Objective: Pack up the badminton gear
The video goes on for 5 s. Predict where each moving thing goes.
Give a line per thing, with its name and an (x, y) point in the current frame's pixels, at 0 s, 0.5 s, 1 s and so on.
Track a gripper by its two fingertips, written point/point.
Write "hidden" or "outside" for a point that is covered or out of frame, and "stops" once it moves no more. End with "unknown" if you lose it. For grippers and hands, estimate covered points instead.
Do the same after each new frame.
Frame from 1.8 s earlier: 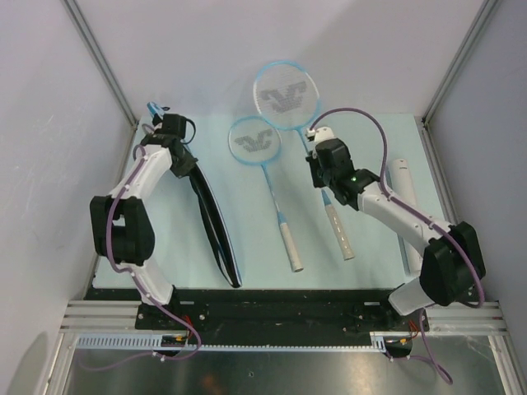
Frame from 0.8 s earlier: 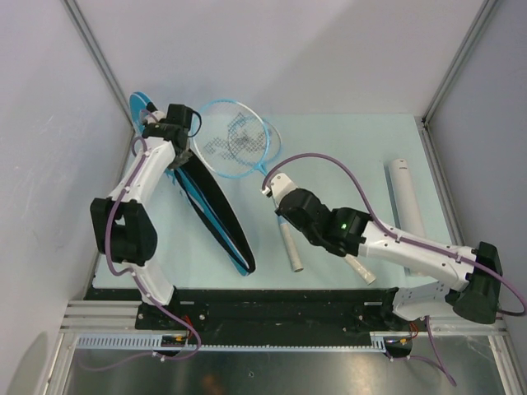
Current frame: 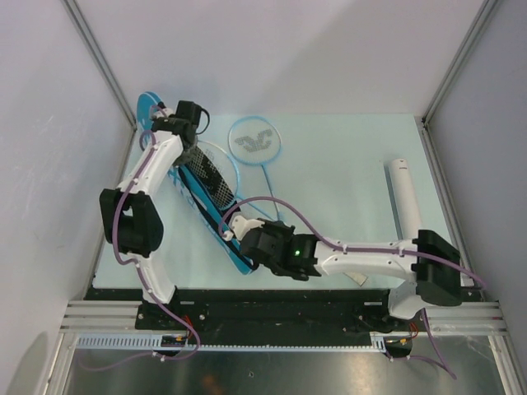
blue badminton racket: (272, 213) (247, 189) (235, 180) (236, 198) (236, 205) (235, 205) (232, 203) (231, 203) (223, 204) (217, 206) (217, 207)
blue and black racket bag: (198, 185) (226, 199) (229, 193) (234, 202) (236, 208) (237, 208) (236, 207) (236, 207) (230, 208) (226, 210) (226, 211)
robot's left gripper: (179, 165)/(179, 165) (209, 177)/(209, 177) (217, 172)/(217, 172) (226, 184)/(226, 184) (226, 183)/(226, 183) (226, 183)/(226, 183) (223, 183)/(223, 183) (219, 187)/(219, 187) (214, 188)/(214, 188) (206, 189)/(206, 189) (206, 190)/(206, 190)
robot's right gripper: (279, 221)/(279, 221) (246, 197)/(246, 197) (234, 183)/(234, 183) (232, 188)/(236, 187) (230, 217)/(242, 209) (239, 238)/(250, 231) (245, 226)/(247, 225) (234, 237)/(248, 228) (236, 190)/(261, 177) (268, 204)/(287, 197) (263, 196)/(271, 193)

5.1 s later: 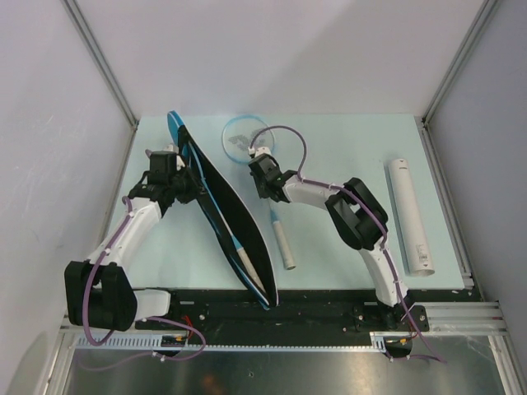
blue badminton racket: (217, 207) (212, 198) hidden hidden hidden (240, 197) (244, 195) (246, 202) (246, 208) stops
blue badminton racket: (263, 189) (278, 186) (293, 189) (293, 217) (283, 222) (262, 199) (256, 192) (250, 202) (249, 209) (248, 213) (246, 213)
blue and black racket bag: (226, 211) (221, 203) (221, 194) (221, 194) (230, 194) (245, 199) (253, 199) (253, 206) (254, 214) (253, 217) (248, 218)
robot's left gripper: (206, 190)/(206, 190) (201, 182)/(201, 182) (206, 172)/(206, 172) (207, 172)/(207, 172) (212, 172)/(212, 172) (228, 173)/(228, 173) (241, 179)/(241, 179) (237, 189)/(237, 189) stops
robot's right gripper: (264, 190)/(268, 189) (280, 184)/(280, 184) (299, 187)/(299, 187) (293, 216)/(293, 216) (279, 221)/(279, 221) (255, 199)/(255, 199) (251, 185)/(251, 185) (241, 206)/(249, 201) (239, 223)/(260, 207) (260, 211)/(279, 199) (231, 233)/(249, 218)

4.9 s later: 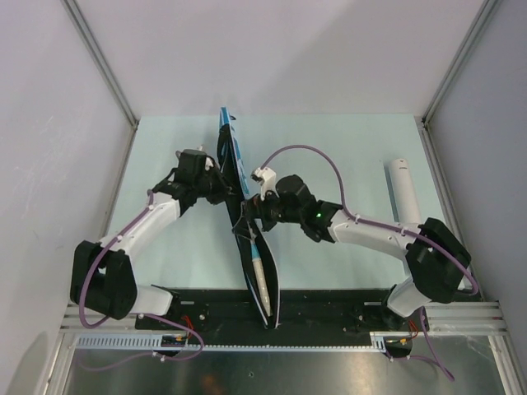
blue and black racket bag: (248, 218) (247, 218) (249, 214) (256, 207) (257, 207) (255, 209) (253, 211) stops
robot's left gripper: (239, 192)/(239, 192) (231, 195)/(234, 192) (195, 157)/(213, 138) (202, 145)/(217, 126) (203, 133)/(203, 133) (202, 139)/(202, 139) (203, 141)/(203, 141) (202, 142)/(202, 142) stops
robot's right gripper: (233, 230)/(250, 216) (230, 230)/(242, 220) (251, 220)/(251, 219) (260, 211)/(260, 210) (263, 214)/(268, 205) (222, 173)/(239, 163) (211, 163)/(220, 159) (207, 155)/(212, 153) (199, 156)/(202, 154) (201, 159)/(203, 157) (206, 157)/(206, 157)

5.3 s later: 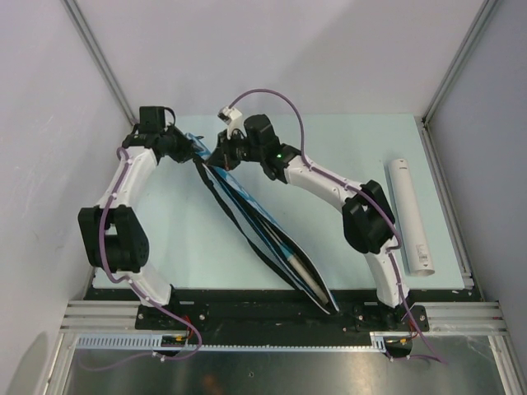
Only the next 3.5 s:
blue and black racket bag: (254, 219) (236, 207) (218, 195) (212, 192) (211, 192) (211, 191) (218, 186) (226, 184)
robot's left gripper: (198, 151)/(198, 151) (175, 149)/(175, 149) (140, 146)/(140, 146) (135, 145)/(135, 145) (134, 145)/(134, 145) (135, 145)/(135, 145) (150, 138)/(157, 129) (166, 137)/(182, 116)
robot's right gripper: (209, 162)/(209, 162) (220, 177)/(220, 177) (271, 207)/(271, 207) (301, 225)/(301, 225) (313, 233)/(313, 233) (313, 234)/(314, 234) (305, 215)/(325, 212) (316, 203)/(339, 201)

